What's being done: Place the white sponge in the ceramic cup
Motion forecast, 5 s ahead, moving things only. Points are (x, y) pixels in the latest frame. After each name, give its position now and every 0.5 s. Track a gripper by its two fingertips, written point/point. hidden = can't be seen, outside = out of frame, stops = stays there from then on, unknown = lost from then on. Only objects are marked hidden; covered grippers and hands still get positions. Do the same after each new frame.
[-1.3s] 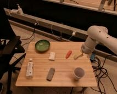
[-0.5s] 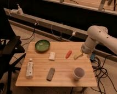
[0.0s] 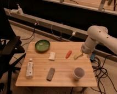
robot gripper: (75, 59)/(88, 58) (73, 59)/(86, 57) (72, 58)/(83, 57) (71, 58)/(81, 57) (69, 57)/(78, 57) (68, 57)/(75, 57) (67, 56)/(73, 57) (65, 56)/(70, 56) (64, 55)/(68, 56) (62, 55)/(67, 56) (61, 55)/(65, 55)

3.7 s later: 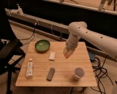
robot gripper: (65, 56)/(69, 56) (63, 55)/(67, 56) (62, 55)/(66, 56) (60, 55)/(64, 55) (58, 54)/(63, 55) (57, 54)/(61, 54) (55, 54)/(59, 54) (54, 53)/(58, 54) (52, 53)/(56, 53) (51, 53)/(55, 53) (49, 52)/(53, 52)

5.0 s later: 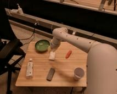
white sponge: (52, 56) (52, 56) (52, 56) (52, 56) (51, 57) (51, 57) (51, 57) (51, 57) stops
robot gripper: (49, 52)/(53, 52) (49, 53)/(53, 53) (49, 53)/(53, 53) (49, 54)/(53, 54) (49, 54)/(53, 54) (49, 55)/(53, 55) (49, 55)/(53, 55) (49, 56)/(53, 56) (49, 56)/(53, 56) (49, 56)/(53, 57) (49, 57)/(52, 57)

